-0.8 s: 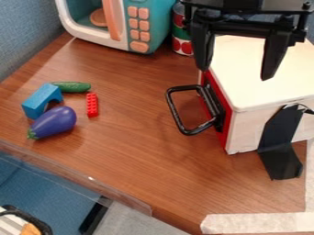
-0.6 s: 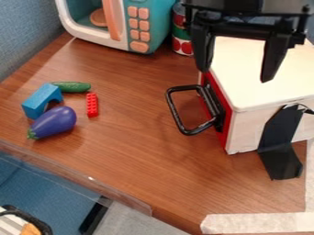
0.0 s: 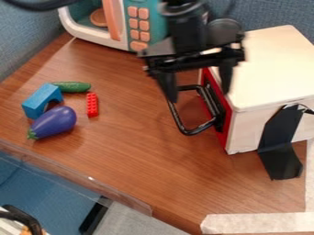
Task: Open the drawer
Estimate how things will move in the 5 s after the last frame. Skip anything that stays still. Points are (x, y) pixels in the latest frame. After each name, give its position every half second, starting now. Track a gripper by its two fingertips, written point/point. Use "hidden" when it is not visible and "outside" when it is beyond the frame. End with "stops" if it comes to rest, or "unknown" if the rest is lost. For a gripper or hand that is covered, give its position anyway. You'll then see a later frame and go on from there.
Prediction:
wooden drawer with red front: (251, 95) (251, 95) (251, 95) (251, 95) (251, 95) (251, 95) (251, 95) (229, 100) (214, 103) (203, 107) (191, 110)
black robot gripper: (173, 103)/(225, 94) (153, 108)/(199, 95) (151, 111)/(191, 94) (156, 115)/(190, 96) (160, 125)/(194, 108) (166, 129)/(189, 117) (173, 132)/(184, 127) (150, 138)/(161, 133) (134, 142)/(145, 137) (123, 147)/(135, 143) (111, 149)/(123, 144)

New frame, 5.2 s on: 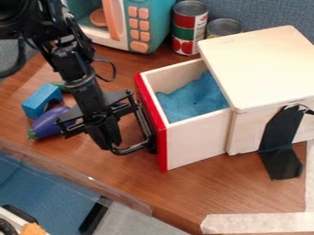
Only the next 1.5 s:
black robot gripper: (106, 150)/(118, 145) (103, 148)/(117, 143) (101, 147)/(125, 140) (79, 117)/(124, 105)

